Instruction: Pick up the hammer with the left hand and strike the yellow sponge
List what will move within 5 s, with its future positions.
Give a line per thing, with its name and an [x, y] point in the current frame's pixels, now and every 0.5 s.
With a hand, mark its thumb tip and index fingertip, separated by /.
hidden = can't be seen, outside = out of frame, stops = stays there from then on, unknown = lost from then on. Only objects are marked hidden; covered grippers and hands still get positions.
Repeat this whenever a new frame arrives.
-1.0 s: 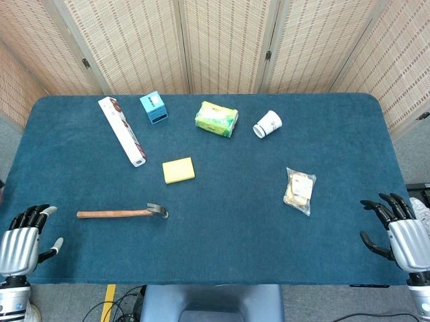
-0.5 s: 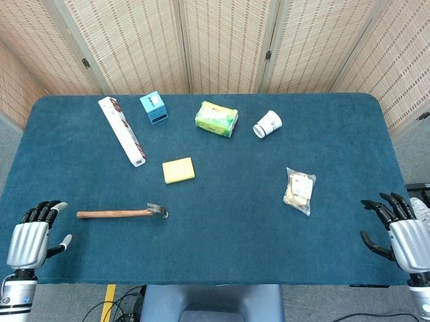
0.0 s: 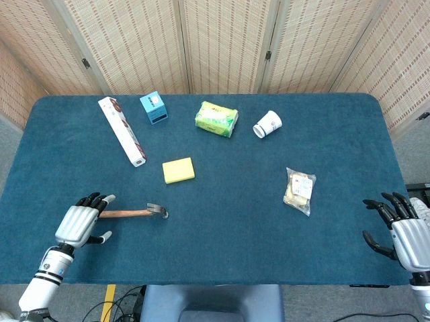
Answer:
claw hammer with wooden handle: [125, 213] [125, 213] [125, 213] [125, 213] [125, 213] [122, 207] [123, 196] [144, 176] [143, 171] [143, 173] [139, 177]
left robot hand: [110, 233]/[114, 197] [137, 229]/[134, 201] [132, 224]/[132, 204] [130, 220]/[132, 206] [129, 217]/[131, 205] [128, 211]/[129, 200] [132, 199]/[132, 188] [150, 181]/[153, 170] [151, 175]/[154, 165] [151, 176]/[154, 166] [147, 180]/[150, 170]

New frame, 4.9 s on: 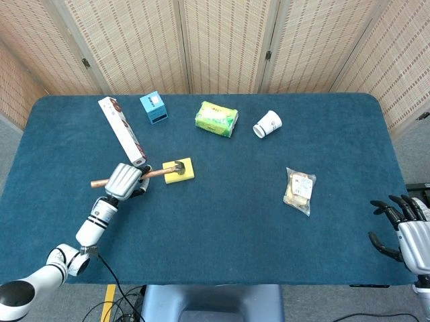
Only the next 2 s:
claw hammer with wooden handle: [140, 176] [137, 181] [138, 201] [137, 205] [137, 201]
left robot hand: [148, 178]/[150, 168] [145, 185]/[149, 175] [138, 211]/[147, 186] [113, 221]/[116, 185] [91, 219]/[85, 179]

